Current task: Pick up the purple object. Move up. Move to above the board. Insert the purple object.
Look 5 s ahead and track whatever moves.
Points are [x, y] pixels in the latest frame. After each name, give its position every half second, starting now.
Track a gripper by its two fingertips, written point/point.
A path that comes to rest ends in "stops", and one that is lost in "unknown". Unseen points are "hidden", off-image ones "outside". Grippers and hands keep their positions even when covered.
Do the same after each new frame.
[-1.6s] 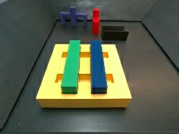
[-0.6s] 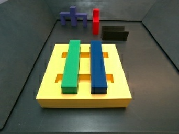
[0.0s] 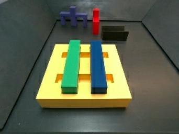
robot gripper: outside outside outside outside outside [66, 0]/[82, 1] [65, 3]/[81, 5] [64, 7]/[80, 9] [63, 10]/[78, 12] [63, 11]/[78, 13] [65, 11]/[75, 12]

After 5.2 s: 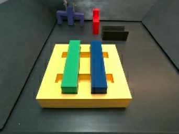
purple three-legged block: [70, 16] [70, 16] [70, 16] [71, 9] hidden hidden hidden hidden hidden [89, 14] [87, 36]
robot gripper: [67, 11]/[74, 12] [67, 11]/[74, 11] [67, 10]/[74, 11] [67, 3]/[74, 4] outside outside outside outside outside outside outside

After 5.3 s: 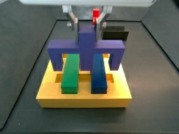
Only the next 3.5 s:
purple three-legged block: [86, 49] [84, 58] [83, 60] [85, 61] [84, 64] [85, 67] [86, 69] [85, 69]
robot gripper: [77, 41]/[97, 42] [75, 51]/[94, 51] [75, 54]/[93, 54] [77, 55]/[95, 55] [77, 59]/[94, 60] [78, 63]/[94, 63] [79, 65]/[95, 65] [78, 66]/[94, 66]

